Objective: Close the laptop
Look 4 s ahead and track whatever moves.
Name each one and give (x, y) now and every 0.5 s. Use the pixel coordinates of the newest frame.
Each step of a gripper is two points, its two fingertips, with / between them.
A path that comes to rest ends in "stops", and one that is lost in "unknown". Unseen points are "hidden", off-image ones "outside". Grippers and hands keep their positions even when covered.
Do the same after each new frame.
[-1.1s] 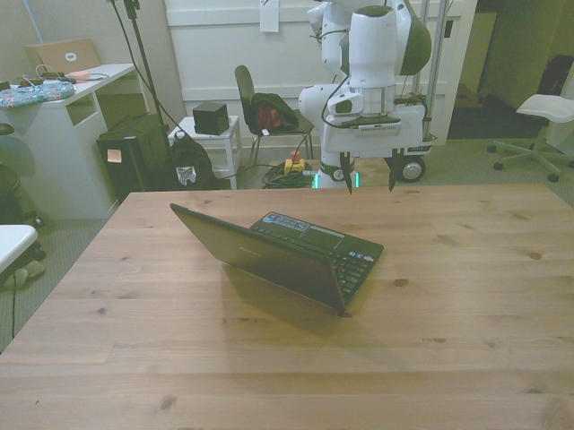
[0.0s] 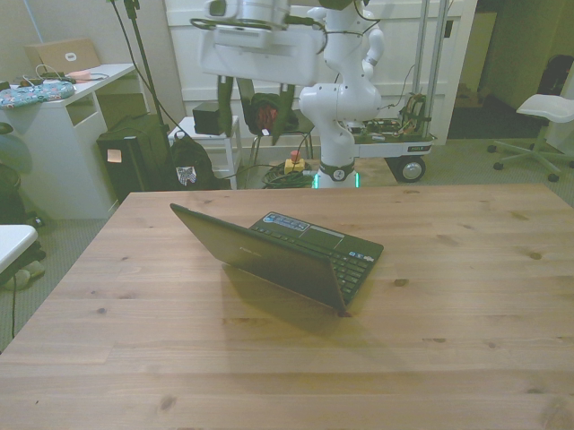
black laptop: (283, 255) (283, 255) (283, 255) (283, 255) (284, 255) (284, 254) (285, 252) (289, 247) (298, 236)
gripper: (231, 133)/(273, 141) (143, 144)/(179, 155) (116, 184)/(153, 194) (164, 249)/(209, 255) (221, 254)/(268, 260) (201, 228)/(238, 236) (205, 232)/(225, 236) (240, 222)/(247, 223) (305, 200)/(305, 200)

